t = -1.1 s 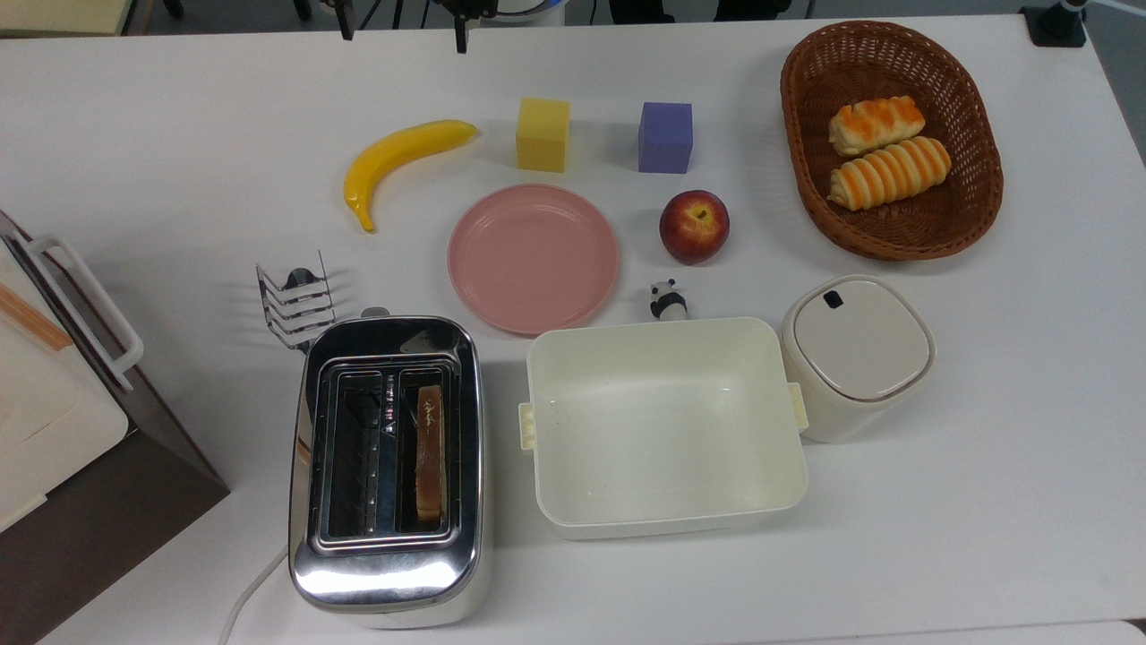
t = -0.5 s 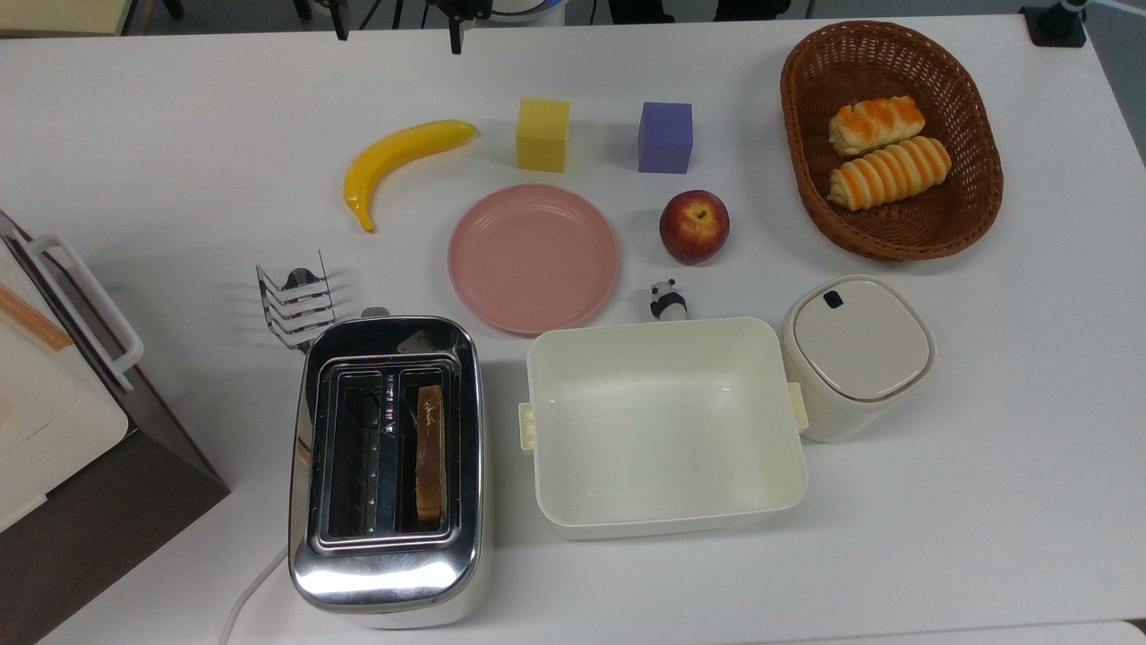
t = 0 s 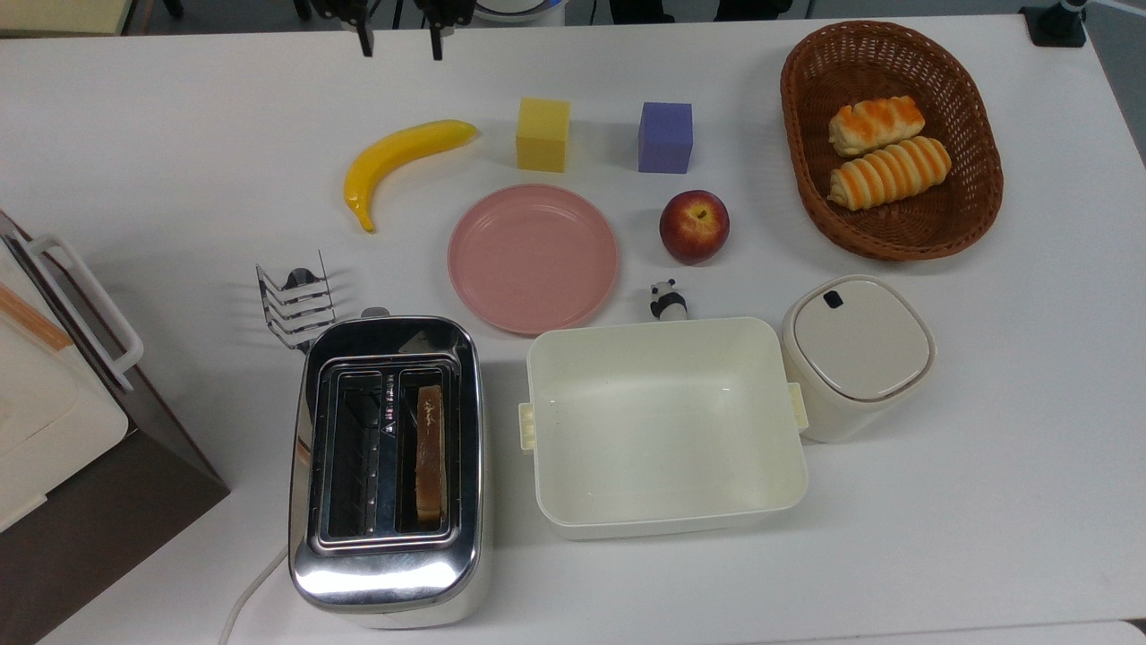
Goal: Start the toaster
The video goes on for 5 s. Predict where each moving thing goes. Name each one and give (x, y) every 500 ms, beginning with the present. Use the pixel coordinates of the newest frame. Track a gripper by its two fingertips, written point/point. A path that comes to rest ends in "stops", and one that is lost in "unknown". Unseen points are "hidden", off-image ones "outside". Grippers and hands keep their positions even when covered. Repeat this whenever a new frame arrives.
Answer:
gripper: (373, 51)/(436, 54) (406, 58)/(407, 58) (408, 86)/(409, 86) (391, 187)/(392, 187) (389, 260)/(390, 260) (370, 280)/(371, 280) (358, 309)/(358, 309) (367, 322)/(368, 322) (377, 336)/(377, 336) (378, 344)/(379, 344) (379, 350)/(380, 350)

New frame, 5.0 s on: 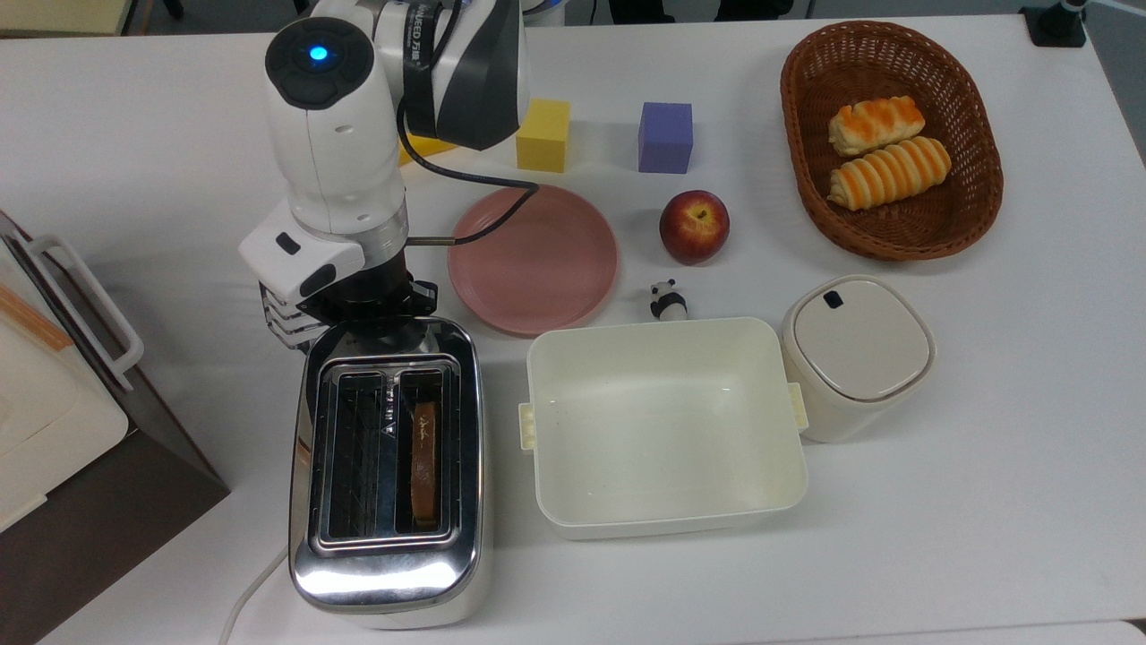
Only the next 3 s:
gripper: (379, 350)/(380, 350) (377, 346)/(378, 346) (378, 318)/(379, 318) (377, 274)/(378, 274) (397, 163)/(398, 163) (439, 86)/(448, 86) (377, 74)/(469, 72)

